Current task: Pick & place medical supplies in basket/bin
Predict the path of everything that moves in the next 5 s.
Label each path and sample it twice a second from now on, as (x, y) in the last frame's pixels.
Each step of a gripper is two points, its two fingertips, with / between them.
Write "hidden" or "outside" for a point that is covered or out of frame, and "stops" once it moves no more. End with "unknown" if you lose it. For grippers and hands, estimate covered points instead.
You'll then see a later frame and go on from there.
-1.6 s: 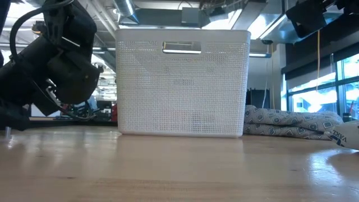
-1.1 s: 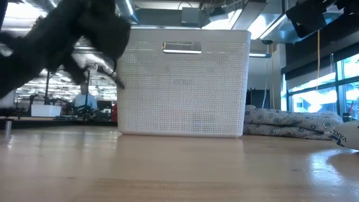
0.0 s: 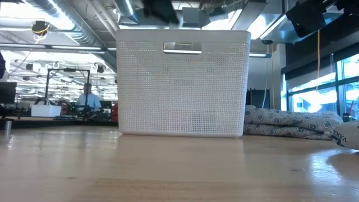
robot's left gripper: (177, 23)/(177, 22) (173, 76)/(173, 75) (169, 78)/(170, 76) (167, 77)/(168, 75) (165, 74)/(166, 71) (169, 61)/(170, 57) (158, 13)/(156, 6) (106, 5)/outside (36, 10)/outside outside outside
robot's right gripper: outside/(290, 11) outside/(290, 11) outside/(290, 11) outside/(290, 11) outside/(290, 11) outside/(290, 11) outside/(293, 23) stops

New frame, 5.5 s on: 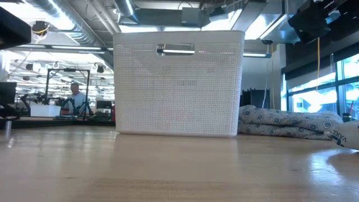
robot's left gripper: outside outside outside (32, 33)/(21, 29) outside (168, 41)/(168, 41) (172, 78)/(171, 78) (172, 94)/(169, 94) (181, 61)/(180, 60) outside (214, 0)/outside
robot's right gripper: outside/(292, 19) outside/(292, 18) outside/(292, 17) outside/(288, 3) outside/(288, 1) outside/(288, 5) outside/(289, 10) outside/(289, 10) outside (319, 14)/(323, 48) outside

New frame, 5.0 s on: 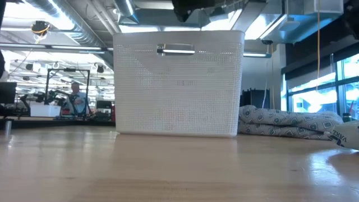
white perforated plastic basket: (178, 83) (178, 83) (178, 83) (178, 83) (178, 83) (181, 83) (189, 84) stops
white Vakly package with blue print: (347, 135) (347, 135) (347, 135) (345, 135) (342, 136) (339, 136) (339, 136) (345, 135) (344, 134) (347, 135) (348, 78)
robot's left gripper: (214, 0)/outside (211, 27)/(212, 12) (206, 42)/(208, 29) (206, 42)/(208, 29) (206, 42)/(207, 29) (205, 49)/(208, 39) (204, 52)/(207, 42) (206, 22)/(205, 8) outside outside outside

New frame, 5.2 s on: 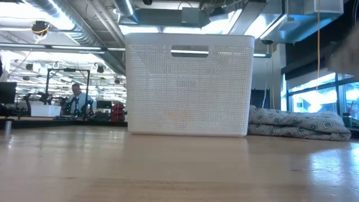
white Vakly package with blue print: (348, 55) hidden hidden (192, 26) (191, 72) (193, 95) (194, 104) stops
robot's left gripper: outside outside (136, 10)/(136, 4) (134, 14)/(134, 9) (131, 17)/(131, 13) (131, 18)/(130, 14) (131, 18)/(130, 14) (130, 19)/(129, 14) outside (101, 19)/(99, 11) (107, 45)/(107, 38)
robot's right gripper: outside outside outside (192, 14)/(192, 14) (179, 56)/(179, 56) (183, 80)/(183, 80) (185, 87)/(185, 87) (190, 54)/(191, 60) outside outside/(277, 10) (298, 13)/(284, 28)

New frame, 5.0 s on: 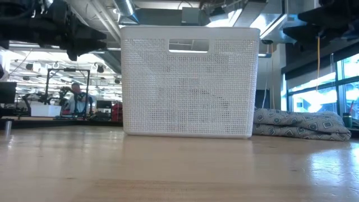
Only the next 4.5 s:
robot's left gripper: (107, 45)/(107, 38) (105, 47)/(105, 41) (105, 57)/(105, 51) (104, 63)/(105, 58) stops
robot's right gripper: (298, 13)/(284, 28) (297, 28)/(284, 40) (293, 36)/(281, 48) (292, 40)/(281, 50) stops

